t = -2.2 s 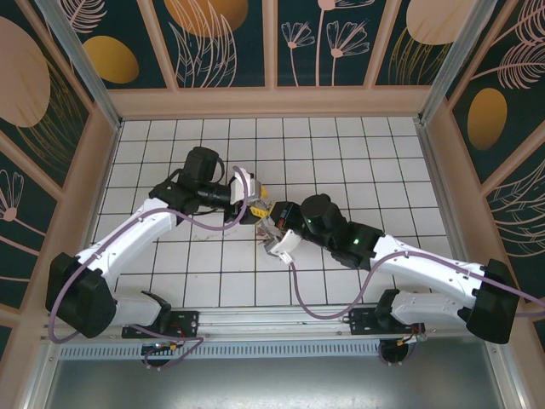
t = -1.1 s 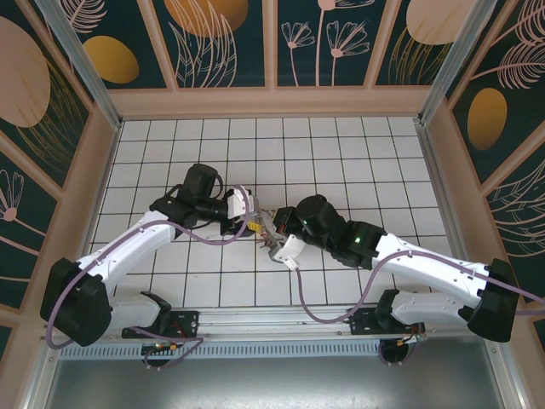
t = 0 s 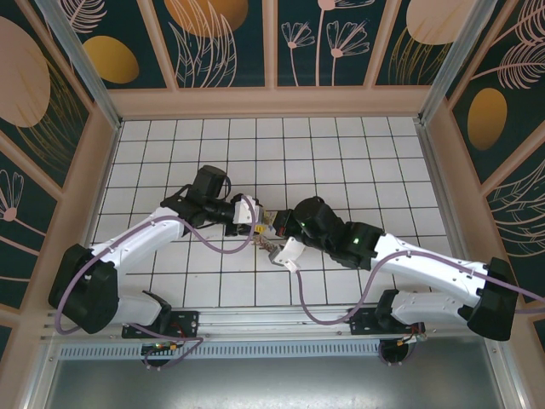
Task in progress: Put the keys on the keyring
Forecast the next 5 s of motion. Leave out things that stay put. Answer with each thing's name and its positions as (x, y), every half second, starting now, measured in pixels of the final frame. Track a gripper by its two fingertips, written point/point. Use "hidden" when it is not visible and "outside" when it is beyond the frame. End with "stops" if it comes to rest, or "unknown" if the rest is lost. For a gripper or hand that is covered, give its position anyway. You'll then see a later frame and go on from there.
large metal keyring with keys: (267, 230) (267, 227) (263, 214) (263, 196) (265, 202) (267, 207) (268, 211) stops
key with blue tag: (269, 228) (266, 221) (261, 207) hidden hidden hidden (255, 207) (255, 209) stops
robot's left gripper: (267, 217)/(265, 228) (264, 219)/(264, 221) (254, 202)/(255, 205) (247, 189)/(249, 192) (249, 197)/(250, 199) (250, 203)/(251, 206) (251, 204)/(251, 207) (251, 205)/(251, 208) stops
robot's right gripper: (276, 219)/(276, 219) (278, 217)/(276, 217) (285, 216)/(275, 209) (277, 144)/(292, 133) (268, 173)/(277, 175) (260, 196)/(268, 197) (260, 202)/(265, 202) (260, 203)/(264, 203) (258, 206)/(263, 206) stops

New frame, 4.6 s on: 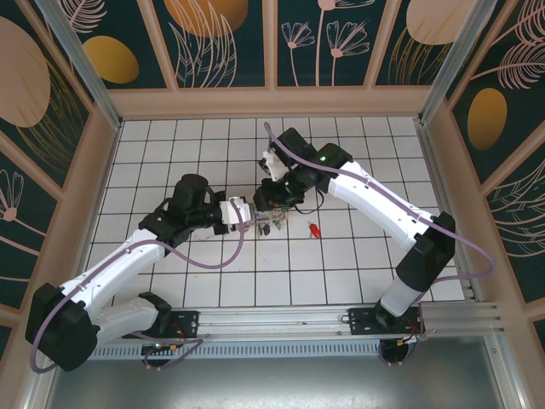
key with blue tag: (255, 211) (255, 213) (260, 212) (264, 210) (263, 205) stops
robot's left gripper: (250, 208)/(250, 211) (251, 210)/(252, 212) (253, 211)/(253, 213) (257, 206)/(258, 209) (258, 201)/(259, 204) stops
robot's right gripper: (258, 209)/(265, 208) (259, 210)/(264, 209) (263, 208)/(263, 208) (271, 197)/(271, 197) (271, 190)/(272, 189) (273, 188)/(278, 187) (268, 191)/(277, 193) (267, 189)/(273, 191) (265, 190)/(271, 191) (263, 191)/(267, 192) (264, 191)/(271, 193)

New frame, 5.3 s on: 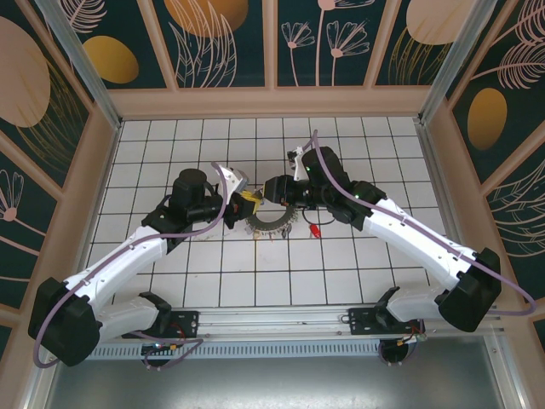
large metal keyring with keys: (271, 212) (270, 210) (269, 209) (267, 207) (263, 206) (264, 216) (266, 225) (266, 228) (263, 222) (260, 215) (259, 211)
robot's left gripper: (258, 199)/(259, 201) (258, 199)/(259, 200) (259, 197)/(260, 199) (255, 195)/(256, 197) (250, 200)/(251, 203) (248, 216)/(249, 219) (250, 221)/(250, 224) (250, 224)/(250, 226) (250, 224)/(250, 227) (251, 225)/(251, 227) (246, 195)/(247, 198)
robot's right gripper: (264, 191)/(272, 192) (262, 191)/(270, 193) (260, 186)/(266, 188) (269, 190)/(276, 192) (281, 180)/(289, 182) (268, 199)/(277, 202) (259, 220)/(266, 223) (255, 224)/(263, 227) (256, 227)/(260, 228) (259, 221)/(264, 221) (245, 210)/(251, 207)

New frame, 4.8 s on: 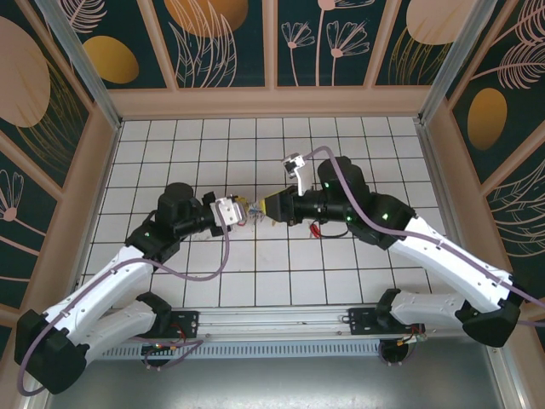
robot's right gripper: (261, 203)/(266, 201) (250, 201)/(259, 200) (261, 192)/(270, 192) (263, 196)/(272, 196) (259, 194)/(270, 190) (264, 197)/(275, 191) (260, 200)/(271, 194) (265, 200)/(275, 194) (268, 199)/(272, 197) (276, 197)/(277, 196) (273, 194)/(281, 191)

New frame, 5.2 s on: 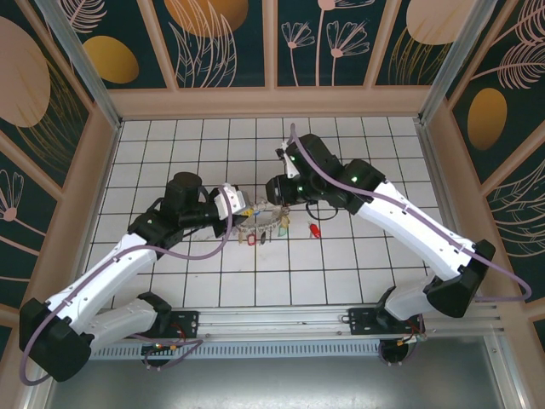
large metal keyring with keys: (262, 218) (261, 218) (261, 220) (263, 223) (270, 224) (278, 215) (270, 218) (264, 220) (264, 220) (263, 222) (263, 225)
key with blue tag: (256, 212) (254, 212) (254, 213) (255, 213) hidden (272, 225) (265, 231) (262, 233) (259, 231) (260, 232) (261, 235)
robot's left gripper: (251, 208)/(251, 210) (248, 208)/(249, 210) (248, 209)/(249, 212) (248, 211)/(249, 213) (244, 200)/(251, 219) (248, 185)/(252, 197) (258, 190)/(260, 202) (262, 197)/(262, 204) (261, 201)/(262, 207) (262, 203)/(262, 204) (261, 206)/(261, 207)
robot's right gripper: (270, 192)/(280, 191) (252, 201)/(262, 200) (260, 203)/(266, 202) (264, 204)/(264, 204) (276, 201)/(276, 200) (281, 190)/(281, 190) (269, 197)/(269, 197) (261, 200)/(261, 199) (260, 203)/(260, 203) (261, 203)/(261, 199) (268, 208)/(268, 200)

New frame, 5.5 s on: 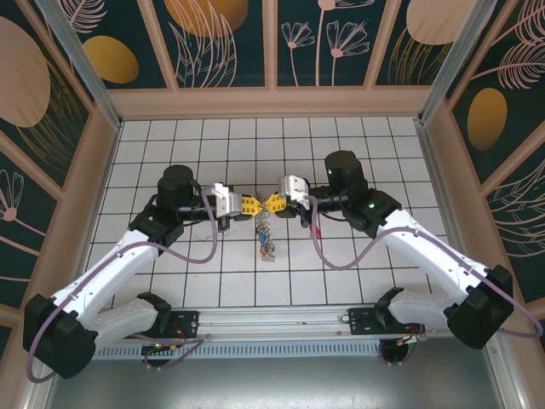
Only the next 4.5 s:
large metal keyring with keys: (264, 228) (267, 226) (268, 227) (266, 227) (264, 227) (262, 228) (262, 235) (261, 237) (261, 238) (262, 234)
key with blue tag: (262, 239) (263, 236) (267, 235) (267, 235) (258, 237) (251, 239) (248, 241) (250, 241) (254, 242) (258, 242)
robot's left gripper: (262, 208)/(262, 209) (263, 206)/(263, 215) (264, 207)/(264, 207) (262, 211)/(262, 212) (263, 210)/(263, 211) (264, 212)/(264, 213) (263, 211)/(263, 212) (257, 208)/(258, 219) stops
robot's right gripper: (267, 207)/(267, 207) (269, 207)/(269, 207) (266, 207)/(266, 207) (271, 213)/(271, 208) (271, 220)/(271, 210) (267, 215)/(267, 208) (264, 213)/(264, 213) (269, 213)/(269, 213) (266, 219)/(266, 219) (265, 219)/(265, 218)

